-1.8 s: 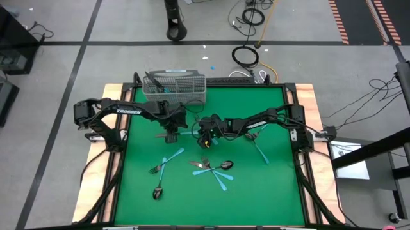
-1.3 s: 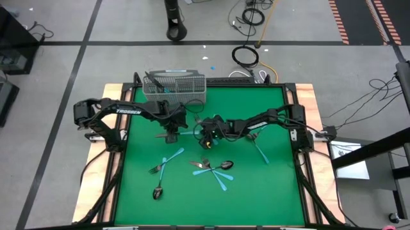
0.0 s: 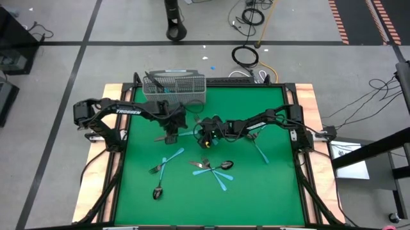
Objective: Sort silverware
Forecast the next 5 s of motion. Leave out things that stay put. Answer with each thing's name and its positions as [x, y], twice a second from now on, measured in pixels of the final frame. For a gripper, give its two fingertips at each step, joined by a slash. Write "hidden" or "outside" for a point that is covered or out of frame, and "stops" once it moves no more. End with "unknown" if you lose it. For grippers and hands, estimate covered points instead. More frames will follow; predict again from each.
robot's left gripper: [177, 133]/[177, 133] [176, 131]/[176, 135] [176, 131]/[176, 135] [176, 131]/[176, 135] [176, 132]/[176, 136] [175, 133]/[176, 138] [172, 133]/[173, 143] [178, 133]/[179, 142] [177, 135]/[178, 142] [177, 137]/[177, 139] [178, 137]/[178, 138]

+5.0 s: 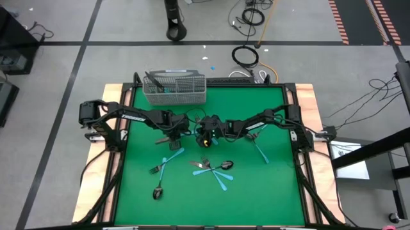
blue-handled knife: [177, 136] [178, 132] [177, 120] [175, 103] [162, 91] [158, 87] stops
robot's left gripper: [178, 137]/[178, 138] [176, 134]/[176, 134] [193, 125]/[193, 125] [177, 107]/[178, 108] [150, 86]/[150, 86] [155, 83]/[155, 83] [163, 87]/[161, 89] [161, 81]/[159, 86] [180, 116]/[180, 122] [190, 158]/[189, 164] [198, 163]/[198, 169]
robot's right gripper: [199, 130]/[199, 130] [206, 124]/[206, 124] [217, 125]/[217, 125] [217, 129]/[217, 129] [217, 129]/[217, 129] [217, 129]/[217, 129] [218, 131]/[218, 131] [218, 132]/[218, 132] [214, 136]/[214, 136] [217, 166]/[217, 166] [227, 173]/[227, 173]

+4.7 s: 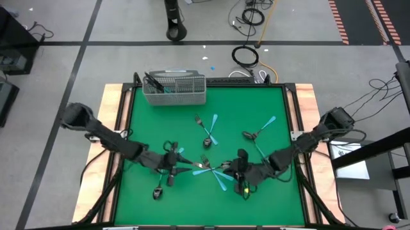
robot's left gripper: [193, 164]/[192, 170] [200, 164]/[200, 169] [204, 163]/[204, 169] [203, 163]/[203, 169] [200, 160]/[200, 165] [200, 160]/[200, 165] [200, 161]/[200, 167] [203, 166]/[203, 171] [202, 158]/[202, 163] [192, 153]/[191, 158] [189, 150]/[191, 152]
robot's right gripper: [223, 172]/[223, 172] [229, 178]/[229, 178] [225, 173]/[225, 173] [218, 170]/[218, 170] [224, 177]/[224, 177] [229, 178]/[229, 178] stops

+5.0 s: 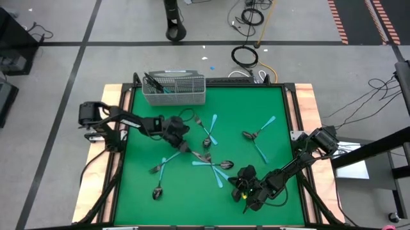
blue-handled knife: [211, 166] [211, 166] [211, 166] [212, 165] [213, 165] [213, 165] [213, 167] [215, 168] [217, 168] [220, 168] [221, 169]
blue-handled fork: [214, 170] [214, 170] [214, 170] [214, 170] [215, 169] [215, 169] [215, 170] [222, 176] [229, 179] [232, 181] [231, 182]
blue-handled spoon: [215, 164] [215, 164] [215, 164] [215, 164] [215, 164] [215, 164] [216, 165] [223, 166] [235, 170] [239, 171] [239, 171]
robot's left gripper: [189, 150]/[191, 152] [192, 148]/[194, 150] [192, 151]/[194, 152] [191, 151]/[193, 153] [194, 152]/[196, 153] [194, 150]/[196, 152] [197, 153]/[198, 155] [198, 153]/[199, 155] [202, 150]/[202, 150] [204, 149]/[204, 149] [204, 152]/[204, 152]

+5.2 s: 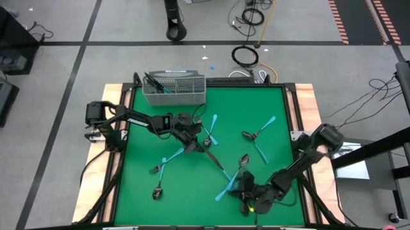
blue-handled knife: [222, 169] [222, 168] [222, 168] [223, 167] [224, 166] [225, 161] [225, 154] [222, 151] [221, 147] stops
blue-handled fork: [231, 183] [236, 188] stops
blue-handled spoon: [239, 171] [244, 176] stops
robot's left gripper: [204, 152]/[204, 152] [204, 152]/[204, 152] [205, 152]/[205, 152] [205, 152]/[205, 152] [203, 154]/[203, 155] [201, 145]/[200, 148] [200, 137]/[198, 142] [213, 146]/[211, 152] [222, 145]/[220, 151] [221, 147]/[221, 148] [221, 145]/[221, 146]
robot's right gripper: [228, 192]/[228, 192] [229, 175]/[231, 171] [223, 176]/[227, 164] [222, 173]/[224, 166] [225, 169]/[225, 169] [226, 165]/[226, 165] [219, 152]/[219, 152] [211, 153]/[211, 153] [211, 149]/[211, 149] [211, 149]/[211, 149] [213, 151]/[213, 145]

